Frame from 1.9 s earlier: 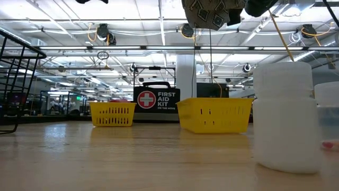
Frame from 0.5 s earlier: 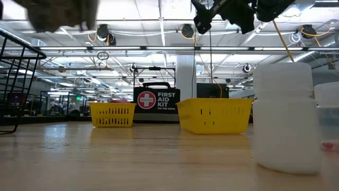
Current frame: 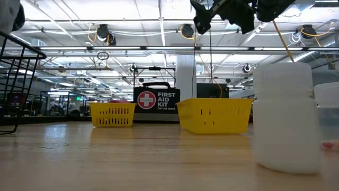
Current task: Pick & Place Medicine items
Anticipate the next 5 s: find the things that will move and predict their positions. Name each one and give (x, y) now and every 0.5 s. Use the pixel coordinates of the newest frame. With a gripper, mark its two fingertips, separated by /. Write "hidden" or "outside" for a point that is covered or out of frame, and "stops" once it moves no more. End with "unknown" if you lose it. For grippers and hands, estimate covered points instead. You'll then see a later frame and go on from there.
black wire basket: (17, 81) (17, 81) (16, 81) (16, 82) (15, 79) (13, 75) (13, 73) (13, 73) (14, 75) (17, 79) (17, 81)

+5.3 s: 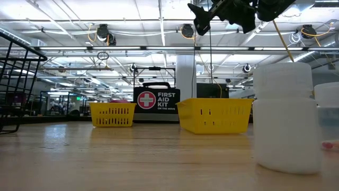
robot's left gripper: outside outside outside outside (86, 12)/outside stops
robot's right gripper: outside/(194, 6) outside outside outside/(278, 4) outside outside outside outside outside/(334, 84) outside/(327, 85) outside/(320, 71)

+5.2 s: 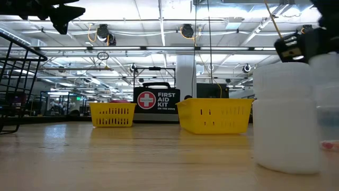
white pill bottle: (327, 85) (227, 37) (193, 77) hidden hidden hidden hidden hidden hidden hidden hidden
robot's right gripper: (311, 53)/(292, 59) (229, 24)/(224, 31) (197, 64)/(196, 67) (194, 94)/(193, 94) (194, 99)/(193, 99) (191, 96)/(190, 96) (192, 56)/(191, 61) outside/(209, 4) (290, 13)/(258, 33) (338, 66)/(287, 78) (337, 77)/(288, 85)

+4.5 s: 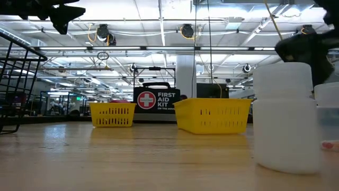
translucent bottle with red pills: (329, 117) (329, 117) (328, 117) (261, 59) (221, 60) (212, 91) (210, 105) hidden hidden hidden hidden
robot's right gripper: (338, 66)/(287, 78) (337, 77)/(288, 85) (314, 80)/(289, 84) (253, 33)/(242, 42) (216, 44)/(214, 48) (212, 80)/(211, 81) (211, 94)/(210, 94) (212, 99)/(210, 99) (212, 99)/(210, 99) (213, 96)/(209, 95) (208, 44)/(203, 51)

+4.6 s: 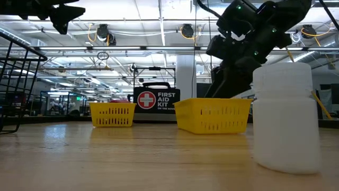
white pill bottle: (286, 118) (286, 118) (286, 118) (286, 118) (281, 118) (275, 110) (243, 64) (204, 32) (208, 77) (213, 103) (217, 110)
robot's right gripper: (212, 94)/(208, 93) (210, 19)/(201, 30) (254, 23)/(215, 36) (259, 45)/(216, 58) (262, 66)/(224, 73) (260, 64)/(233, 70) (223, 16)/(209, 26) (208, 27)/(206, 31) (209, 65)/(208, 67) (216, 89)/(214, 90) (219, 91)/(217, 92)

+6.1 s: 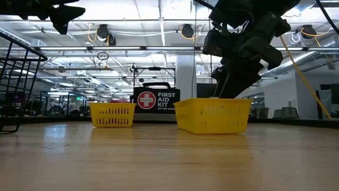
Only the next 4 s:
robot's left gripper: (86, 11)/outside (86, 11)/outside (86, 11)/outside (86, 11)/outside (86, 11)/outside (86, 11)/outside (87, 10)/outside (95, 28)/(88, 18) (82, 33)/(74, 23)
robot's right gripper: (219, 97)/(216, 98) (220, 89)/(215, 93) (252, 25)/(244, 37) (275, 3)/(272, 13) (268, 31)/(267, 37) (266, 40)/(265, 46) (262, 47)/(262, 52) (262, 51)/(262, 55) (262, 52)/(262, 56)

